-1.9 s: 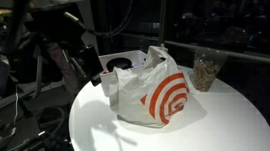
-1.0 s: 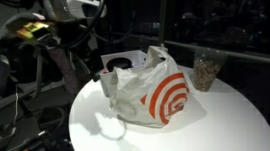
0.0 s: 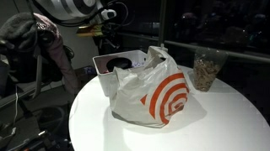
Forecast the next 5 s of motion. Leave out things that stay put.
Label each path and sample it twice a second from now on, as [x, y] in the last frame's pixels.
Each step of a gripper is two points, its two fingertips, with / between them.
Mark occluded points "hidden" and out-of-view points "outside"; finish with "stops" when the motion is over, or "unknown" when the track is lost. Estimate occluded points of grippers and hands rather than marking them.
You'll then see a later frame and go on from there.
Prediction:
gripper: [118, 51]/[105, 51] [122, 63]/[110, 62] [127, 65]/[116, 64] [123, 70]/[112, 69] [121, 74]/[114, 74] [124, 67]/[117, 68] [138, 59]/[130, 59] [145, 72]/[137, 70] [133, 80]/[126, 77] [118, 66]/[110, 62] [116, 60]/[109, 54]

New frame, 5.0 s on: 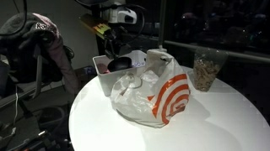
gripper: [116, 60]/[109, 54] [122, 66]/[116, 59] [127, 67]/[124, 60] [133, 67]/[132, 59] [140, 70]/[138, 58] [138, 74]/[133, 63] [141, 82]/[135, 74] [141, 85]/[134, 78] [141, 89]/[135, 82] [141, 94]/[138, 91] [140, 99]/[139, 99]

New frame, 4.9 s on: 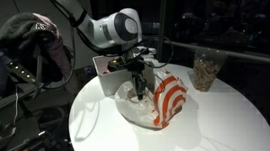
gripper: [141, 99]/[140, 99] [135, 96]/[134, 96] [120, 96]/[119, 96] [125, 91]/[119, 90] [122, 70]/[115, 66] [124, 74]/[123, 67] [129, 79]/[134, 71] [134, 83]/[143, 75] [134, 88]/[143, 81] [135, 90]/[143, 83] [136, 89]/[140, 87]

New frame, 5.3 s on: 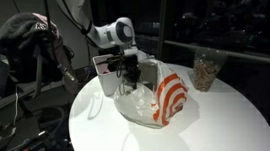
gripper: [136, 89]/[136, 89] [130, 85]/[130, 85] [122, 84]/[122, 84] [108, 92]/[108, 92] [105, 100]/[106, 99] [107, 95]/[110, 91] [114, 72]/[115, 64] [115, 60]/[111, 52] [112, 61]/[104, 56] [122, 69]/[114, 64] [124, 75]/[119, 71]

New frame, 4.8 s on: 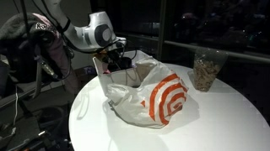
black bowl: [120, 65] [118, 65] [117, 62] [118, 52] [114, 54] [117, 65] [127, 70] [131, 74] [137, 76] [142, 79] [141, 83]
gripper: [124, 73]/[117, 67] [124, 74]/[121, 72] [121, 68]/[121, 68] [122, 59]/[122, 59] [117, 60]/[116, 60] [117, 74]/[117, 73] [126, 78]/[126, 77] [132, 80]/[132, 80] [139, 81]/[139, 80] [143, 88]/[144, 88] [142, 92]/[143, 92]

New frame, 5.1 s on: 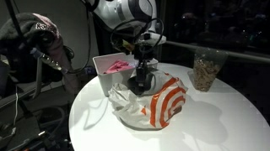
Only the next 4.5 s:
black bowl: [141, 84] [141, 83] [140, 80] [143, 81] [144, 84] [144, 89] [144, 91] stops
gripper: [142, 92]/[142, 92] [143, 91]/[143, 91] [142, 86]/[143, 85] [146, 88]/[147, 88] [148, 93]/[150, 92] [151, 84]/[151, 78] [138, 64]/[134, 59] [115, 57]/[110, 53] [114, 67]/[108, 64] [118, 78]/[112, 75]

